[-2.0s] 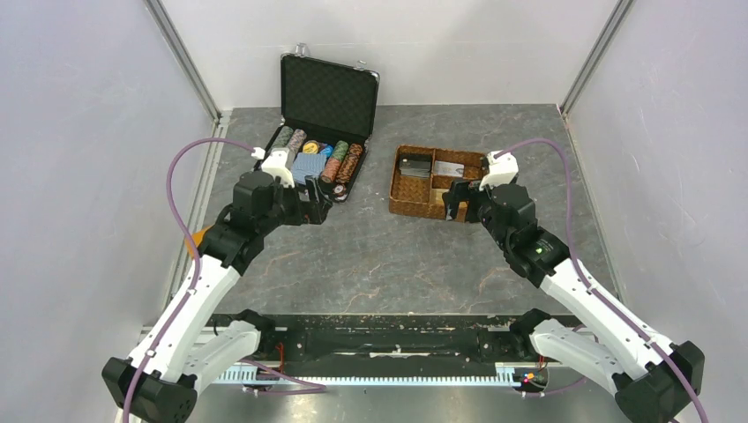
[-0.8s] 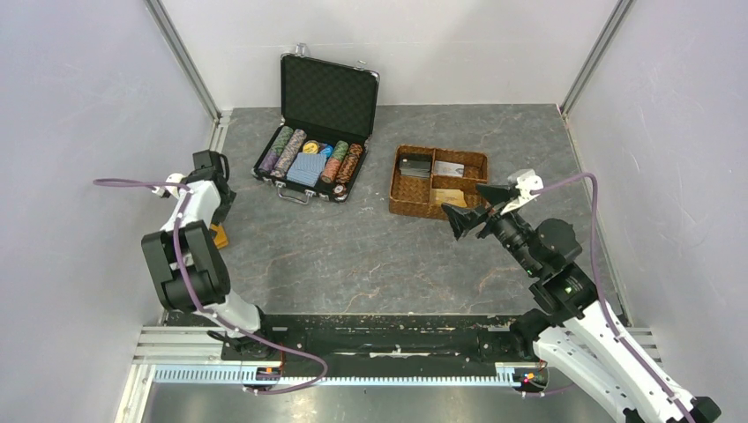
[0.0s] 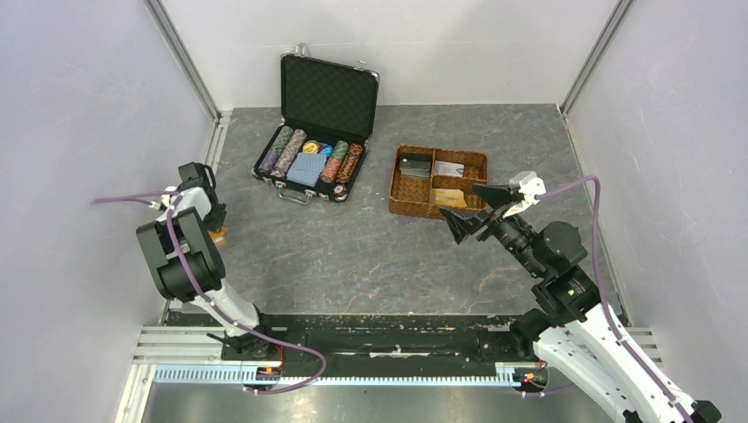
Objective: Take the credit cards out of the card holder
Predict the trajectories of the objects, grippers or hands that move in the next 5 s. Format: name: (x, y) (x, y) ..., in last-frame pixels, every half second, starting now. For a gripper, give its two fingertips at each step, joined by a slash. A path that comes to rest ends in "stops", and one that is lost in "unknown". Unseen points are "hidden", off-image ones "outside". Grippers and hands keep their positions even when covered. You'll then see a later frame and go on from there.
orange card holder: (207, 236) (284, 240) (332, 252) (360, 268) (361, 267) (361, 266) (363, 266) (365, 265) (363, 270) (354, 279) (359, 277)
robot's left gripper: (220, 229)/(220, 229) (284, 227)/(284, 227) (355, 271)/(359, 270) (351, 249)/(375, 245) (268, 220)/(301, 210) (251, 234)/(286, 225) (230, 234)/(265, 220) (224, 235)/(259, 220) (243, 232)/(277, 220) (245, 230)/(279, 219) (212, 236)/(245, 219)
robot's right gripper: (440, 206)/(469, 185) (444, 204)/(475, 186) (444, 206)/(475, 190) (430, 222)/(453, 213) (382, 268)/(403, 253) (350, 277)/(373, 257) (350, 279)/(370, 261) (359, 273)/(364, 268) (375, 262)/(377, 261) (370, 276)/(379, 271) (330, 293)/(348, 273)

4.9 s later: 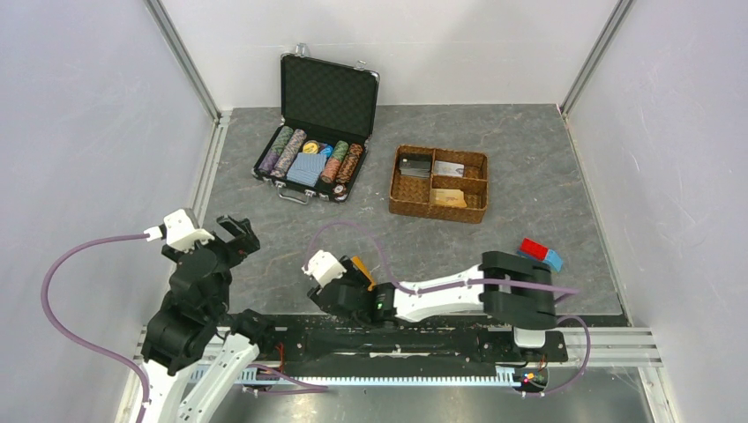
orange card holder: (359, 277) (359, 277) hidden (384, 277) (386, 281) (386, 282) (387, 283) (389, 285) (391, 286) (399, 286) (401, 286)
robot's left gripper: (212, 236)/(245, 219) (211, 236)/(245, 219) (238, 231)/(272, 219) (292, 240)/(320, 235) (291, 238)/(321, 234) (275, 231)/(308, 227) (290, 237)/(318, 234) (327, 269)/(346, 263) (369, 280)/(378, 278) (388, 282)/(392, 281) (388, 281)/(392, 280)
robot's right gripper: (328, 292)/(347, 273) (346, 284)/(353, 275) (369, 269)/(371, 267) (392, 274)/(397, 273) (391, 264)/(402, 260) (381, 270)/(391, 265) (387, 274)/(390, 273) (389, 273)/(389, 273) (393, 275)/(393, 275) (395, 278)/(395, 278) (398, 272)/(403, 271)

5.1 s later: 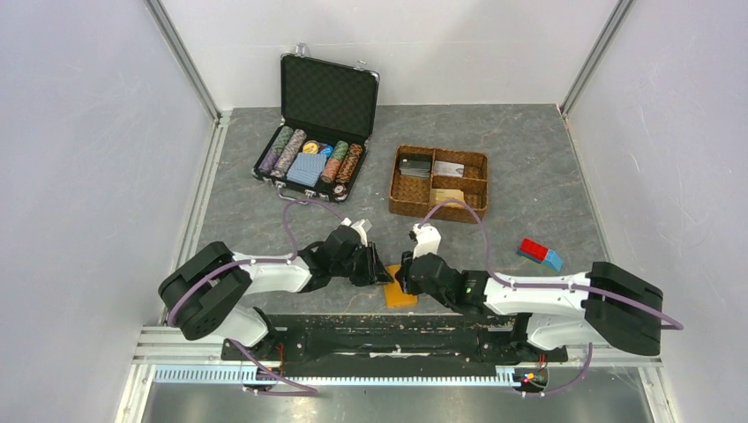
robot's left gripper: (386, 280)/(391, 279) (386, 281)/(391, 280) (386, 281)/(391, 280) (385, 281)/(391, 280) (385, 281)/(391, 280) (376, 279)/(394, 277) (368, 278)/(392, 278) (354, 271)/(380, 271) (347, 276)/(371, 276) (362, 280)/(381, 281) (382, 287)/(392, 287)
robot's right gripper: (397, 274)/(404, 272) (396, 278)/(403, 275) (399, 282)/(407, 279) (404, 278)/(404, 278) (419, 274)/(419, 274) (428, 270)/(428, 270) (424, 272)/(430, 272) (412, 272)/(420, 271) (408, 280)/(422, 277) (414, 284)/(427, 282) (410, 284)/(420, 283)

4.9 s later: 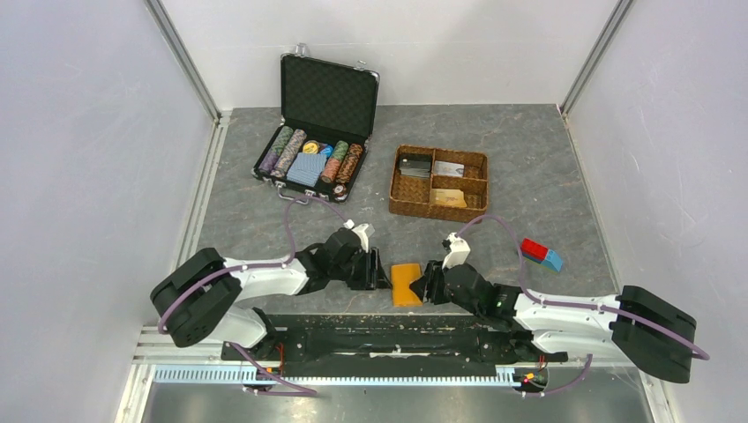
orange card holder: (407, 285) (401, 284) (400, 283) (399, 284) (390, 284) (382, 287) (403, 277) (412, 273) (406, 277) (402, 280) (397, 284)
robot's left gripper: (380, 287)/(391, 286) (386, 288)/(397, 288) (368, 279)/(390, 278) (342, 263)/(365, 257) (345, 273)/(367, 268) (347, 275)/(369, 269) (341, 272)/(364, 264) (341, 269)/(364, 260) (347, 265)/(369, 258) (358, 273)/(378, 263) (367, 276)/(382, 268)
robot's right gripper: (411, 285)/(421, 283) (403, 282)/(411, 280) (398, 282)/(405, 281) (377, 278)/(386, 276) (359, 287)/(374, 281) (363, 291)/(373, 285) (391, 277)/(391, 277) (397, 274)/(404, 270) (385, 283)/(393, 278) (388, 290)/(392, 287) (383, 294)/(387, 291)

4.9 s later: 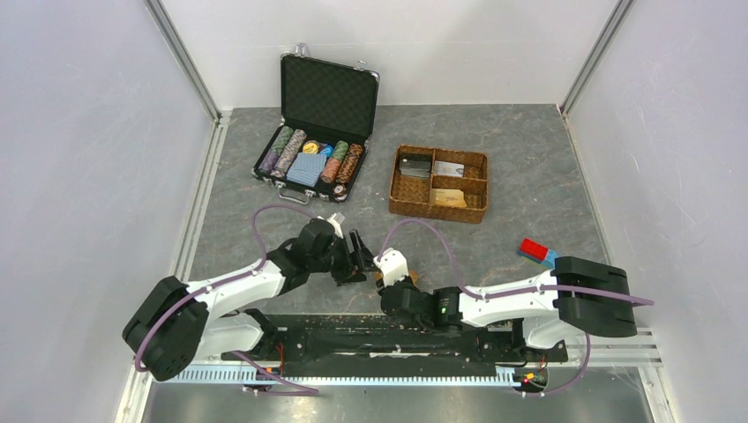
robot's left gripper: (366, 277)/(382, 267) (368, 276)/(382, 268) (373, 275)/(379, 272) (373, 273)/(373, 273) (373, 276)/(373, 276) stops
robot's right gripper: (383, 293)/(387, 291) (385, 291)/(387, 289) (381, 293)/(388, 288) (390, 282)/(398, 277) (391, 280)/(402, 274) (397, 279)/(408, 273) (403, 287)/(415, 282) (403, 289)/(416, 284) (409, 289)/(422, 285) stops

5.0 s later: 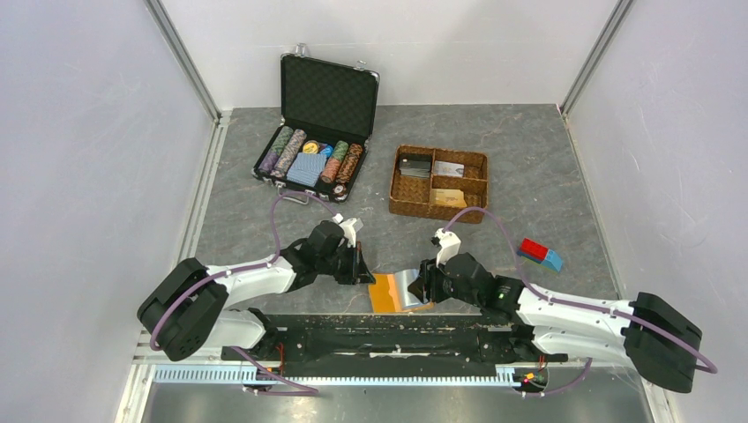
robot's right gripper: (409, 287)/(420, 282) (409, 291)/(418, 287) (399, 291)/(406, 287) (389, 296)/(396, 292) (383, 301)/(395, 293) (378, 304)/(390, 293) (374, 304)/(386, 293) (381, 301)/(393, 291) (402, 290)/(417, 284) stops

